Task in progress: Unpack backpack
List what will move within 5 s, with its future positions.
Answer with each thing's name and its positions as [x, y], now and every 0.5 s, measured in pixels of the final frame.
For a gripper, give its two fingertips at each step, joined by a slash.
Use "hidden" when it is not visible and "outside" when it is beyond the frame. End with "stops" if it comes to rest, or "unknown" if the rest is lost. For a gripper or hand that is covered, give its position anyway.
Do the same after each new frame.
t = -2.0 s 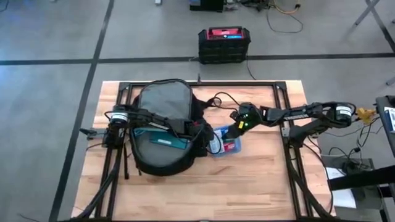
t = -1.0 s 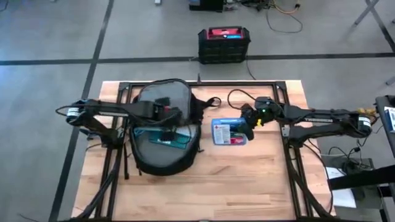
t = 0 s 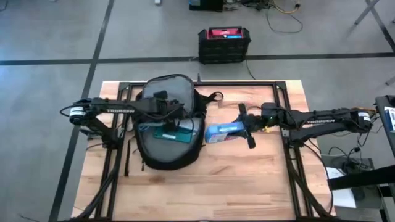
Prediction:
black backpack: [170, 123] [182, 125] [189, 126] [190, 127] [191, 129] [192, 130] [191, 129] [192, 128] [193, 128] [195, 126] [197, 124]
blue first aid kit: [224, 132] [207, 130] [193, 126] [190, 128] [192, 143] [188, 152] [188, 152] [187, 146] [185, 140] hidden hidden
flat teal case: [173, 132] [185, 135] [191, 137] [191, 138] [193, 141] [194, 146] [194, 146] [194, 142] [194, 138] hidden hidden
left gripper: [189, 123]/[189, 118] [194, 120]/[195, 116] [196, 119]/[199, 116] [195, 121]/[198, 118] [195, 128]/[198, 125] [194, 138]/[196, 134] [188, 149]/[191, 144] [189, 145]/[191, 141] [189, 141]/[191, 137] [191, 140]/[193, 135] [194, 140]/[195, 134]
right gripper: [227, 128]/[228, 134] [213, 130]/[214, 135] [199, 129]/[199, 134] [197, 129]/[197, 134] [212, 124]/[213, 128] [219, 106]/[221, 110] [208, 99]/[209, 102] [210, 114]/[211, 117] [212, 129]/[213, 132] [212, 133]/[212, 136] [211, 135]/[211, 138]

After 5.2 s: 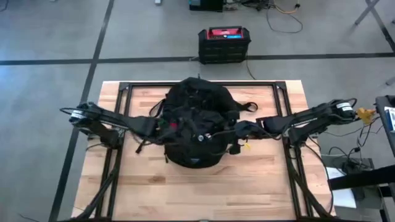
left gripper: [194, 139]/[196, 133] [204, 135]/[204, 130] [196, 136]/[197, 133] [192, 138]/[193, 135] [191, 137]/[192, 134] [190, 137]/[191, 134] [191, 136]/[192, 133] [192, 136]/[193, 133] [192, 136]/[193, 133] [193, 132]/[193, 127] [193, 126]/[194, 119]
right gripper: [210, 136]/[211, 139] [220, 124]/[220, 134] [216, 121]/[218, 128] [214, 120]/[215, 124] [212, 120]/[212, 125] [210, 119]/[210, 125] [211, 118]/[212, 125] [213, 122]/[214, 127] [213, 117]/[214, 122] stops

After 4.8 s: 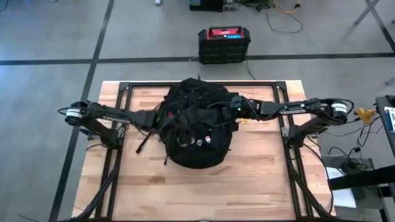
left gripper: [194, 128]/[194, 121] [192, 122]/[193, 115] [193, 116]/[195, 110] [202, 112]/[205, 107] [205, 107]/[208, 104] [202, 103]/[205, 101] [201, 103]/[203, 101] [199, 105]/[202, 103] [198, 107]/[201, 105] [197, 104]/[200, 103] [193, 102]/[196, 100]
right gripper: [212, 117]/[212, 120] [215, 117]/[215, 121] [217, 117]/[218, 121] [219, 118]/[219, 122] [221, 126]/[222, 131] [225, 138]/[226, 144] [223, 137]/[224, 144] [218, 129]/[219, 135] [214, 123]/[215, 129] [216, 128]/[217, 133] [219, 132]/[220, 136]

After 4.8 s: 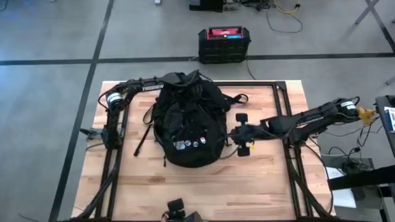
black backpack: [191, 123] [189, 123] [186, 123] [184, 123] [182, 124] [179, 124] [176, 123] [176, 121] [178, 120] [176, 121] [173, 121]
left gripper: [196, 101]/[198, 99] [190, 104]/[192, 102] [184, 106]/[186, 104] [180, 108]/[183, 106] [187, 109]/[190, 107] [194, 109]/[197, 108] [197, 109]/[199, 107] [202, 115]/[205, 112] [207, 117]/[209, 115] [205, 115]/[207, 112] [200, 114]/[202, 111]
right gripper: [219, 135]/[220, 139] [220, 127]/[220, 131] [220, 120]/[221, 124] [220, 115]/[221, 119] [221, 126]/[221, 129] [222, 136]/[222, 139] [222, 135]/[222, 138] [223, 124]/[223, 127] [215, 138]/[215, 140] [205, 151]/[206, 154] [205, 150]/[206, 153]

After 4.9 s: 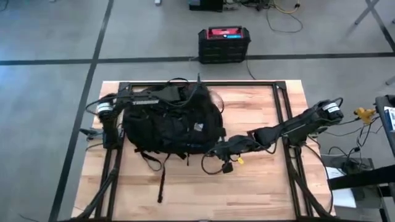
black backpack: [173, 121] [173, 121] [173, 121] [174, 125] [174, 132] [173, 133] [173, 133] [174, 133] [176, 133] [182, 134] [189, 134]
left gripper: [199, 112]/[202, 110] [201, 120]/[203, 116] [202, 128]/[204, 123] [198, 139]/[201, 133] [188, 165]/[193, 161] [185, 172]/[191, 169] [185, 171]/[189, 168] [191, 170]/[193, 168] [192, 169]/[195, 167] [196, 170]/[198, 168] [200, 170]/[202, 168]
right gripper: [203, 151]/[204, 154] [211, 147]/[212, 150] [218, 144]/[219, 146] [216, 146]/[217, 149] [205, 154]/[206, 157] [202, 155]/[204, 159] [202, 157]/[204, 161] [202, 157]/[204, 161] [205, 159]/[206, 162] [212, 162]/[213, 166] [219, 164]/[221, 168]

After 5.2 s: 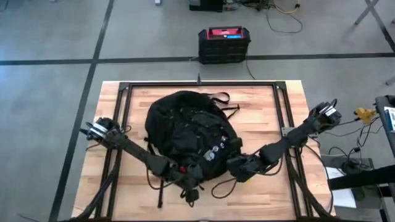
black backpack: [191, 133] [193, 134] [195, 134] [192, 132] [192, 130] [198, 134] [202, 134] [206, 131] [210, 137] [209, 135] [208, 133]
left gripper: [201, 169]/[203, 166] [203, 169]/[204, 166] [202, 168]/[203, 166] [190, 165]/[191, 162] [182, 162]/[184, 159] [196, 166]/[198, 164] [206, 168]/[208, 166] [203, 166]/[205, 164] [212, 172]/[214, 170] [204, 172]/[206, 169] [193, 172]/[195, 169]
right gripper: [221, 162]/[222, 166] [217, 167]/[218, 172] [213, 170]/[213, 174] [216, 172]/[216, 176] [220, 174]/[220, 178] [216, 171]/[216, 175] [211, 168]/[212, 171] [215, 177]/[216, 179] [218, 177]/[218, 180] [215, 169]/[216, 172] [214, 168]/[214, 171]

